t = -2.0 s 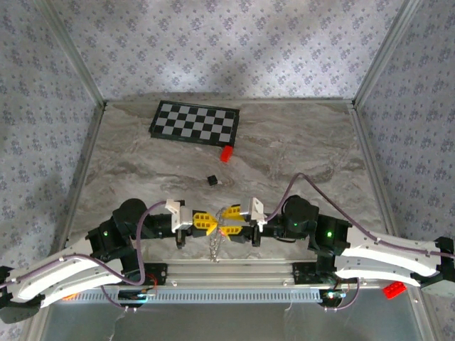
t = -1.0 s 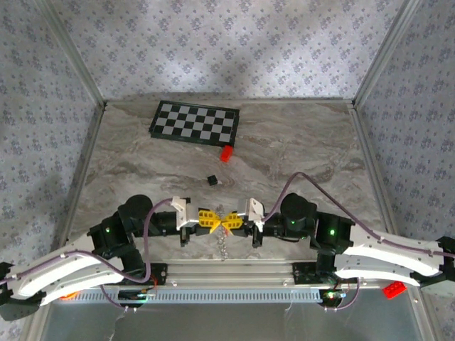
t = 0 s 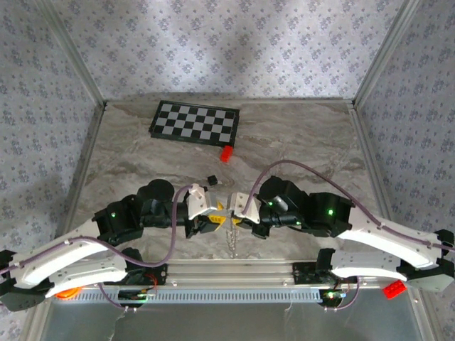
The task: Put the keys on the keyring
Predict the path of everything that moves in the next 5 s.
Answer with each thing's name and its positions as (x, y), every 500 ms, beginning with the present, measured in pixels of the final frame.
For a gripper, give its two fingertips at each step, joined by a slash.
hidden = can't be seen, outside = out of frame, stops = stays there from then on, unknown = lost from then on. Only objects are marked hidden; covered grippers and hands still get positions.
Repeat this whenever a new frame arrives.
robot's left gripper: (222, 208)/(224, 217) (223, 210)/(225, 219) (224, 217)/(224, 217) (227, 217)/(227, 217) (227, 217)/(227, 217) (229, 217)/(229, 218) (228, 214)/(229, 220) (228, 215)/(229, 222) (229, 220)/(229, 221) (227, 217)/(227, 217) (231, 217)/(231, 217)

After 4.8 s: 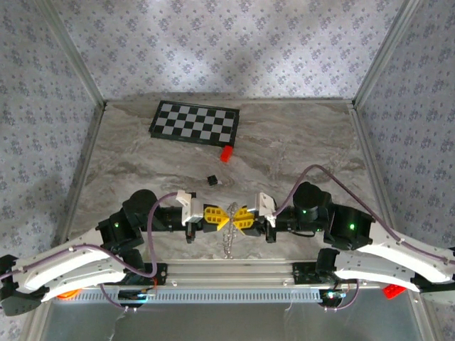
robot's left gripper: (228, 216)/(228, 216) (232, 217)/(232, 217) (225, 208)/(227, 219) (227, 211)/(228, 220) (229, 215)/(229, 215) (230, 214)/(230, 214) (232, 216)/(232, 216) (231, 214)/(231, 215) (225, 207)/(226, 217) (227, 209)/(228, 215) (227, 214)/(227, 214)
robot's right gripper: (234, 223)/(234, 219) (234, 220)/(234, 219) (237, 218)/(237, 217) (232, 219)/(232, 219) (232, 218)/(232, 217) (237, 220)/(238, 213) (235, 219)/(236, 211) (233, 217)/(233, 216) stops

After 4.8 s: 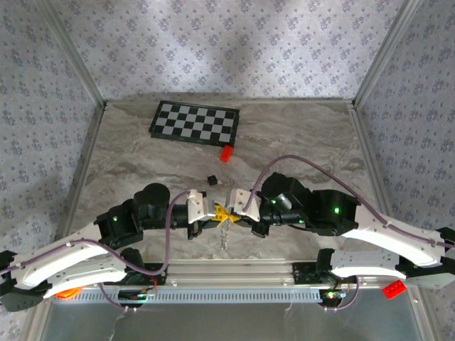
large metal keyring: (225, 224) (231, 227) (237, 230) (235, 229) (233, 227) (233, 229) (235, 231) (237, 231) stops
small red key: (231, 221) (234, 221) (237, 221) (238, 223) (239, 225) (240, 226) (240, 227) (241, 227) (242, 226) stops
robot's left gripper: (227, 213)/(227, 213) (226, 212)/(226, 212) (232, 212)/(232, 212) (233, 214)/(233, 214) (233, 211)/(234, 217) (233, 216)/(234, 221) (234, 216)/(234, 219) (235, 216)/(235, 216) (239, 216)/(239, 216) (241, 214)/(241, 214) (239, 210)/(239, 214)
robot's right gripper: (231, 217)/(231, 216) (230, 219)/(231, 214) (236, 219)/(237, 215) (237, 219)/(237, 217) (238, 218)/(238, 217) (240, 219)/(240, 218) (240, 221)/(240, 221) (240, 221)/(241, 218) (244, 220)/(245, 216) (246, 217)/(246, 217) (243, 216)/(243, 216)

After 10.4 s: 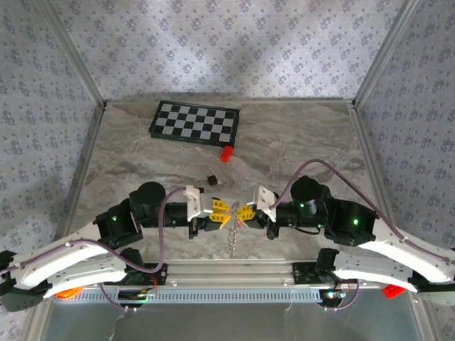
robot's right gripper: (238, 215)/(238, 215) (235, 220)/(236, 220) (235, 219)/(236, 219) (235, 219)/(235, 219) (232, 221)/(233, 214) (238, 224)/(240, 214) (240, 217)/(241, 207) (236, 217)/(237, 207) (243, 221)/(244, 210) (239, 227)/(241, 215) (235, 230)/(236, 218)

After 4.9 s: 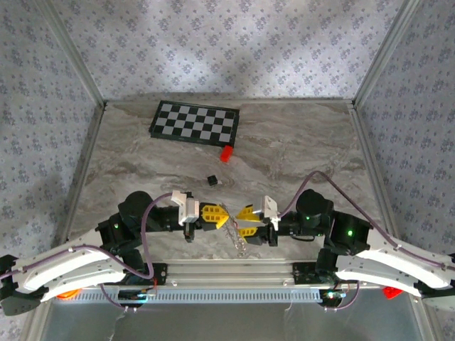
large metal keyring: (234, 229) (231, 229) (229, 228) (229, 226) (229, 223) (232, 220) (236, 215) (240, 210) (237, 206) (242, 197) (242, 195)
small red key: (235, 225) (235, 222) (236, 218) (237, 214) (238, 210) (239, 206) (240, 202) (242, 198) (242, 196) hidden hidden
robot's left gripper: (228, 214)/(228, 214) (228, 214)/(228, 214) (228, 214)/(228, 214) (228, 211)/(228, 211) (226, 210)/(226, 210) (220, 210)/(220, 210) (222, 211)/(222, 211) (221, 211)/(221, 211) (216, 209)/(218, 214) (210, 201)/(215, 209) (202, 198)/(211, 214)
robot's right gripper: (236, 231)/(237, 218) (233, 228)/(233, 220) (233, 222)/(233, 221) (237, 220)/(237, 219) (238, 212)/(238, 212) (240, 206)/(240, 206) (240, 204)/(240, 204) (243, 199)/(243, 199) (244, 194)/(245, 194) (248, 183)/(248, 182) (249, 175)/(249, 175)

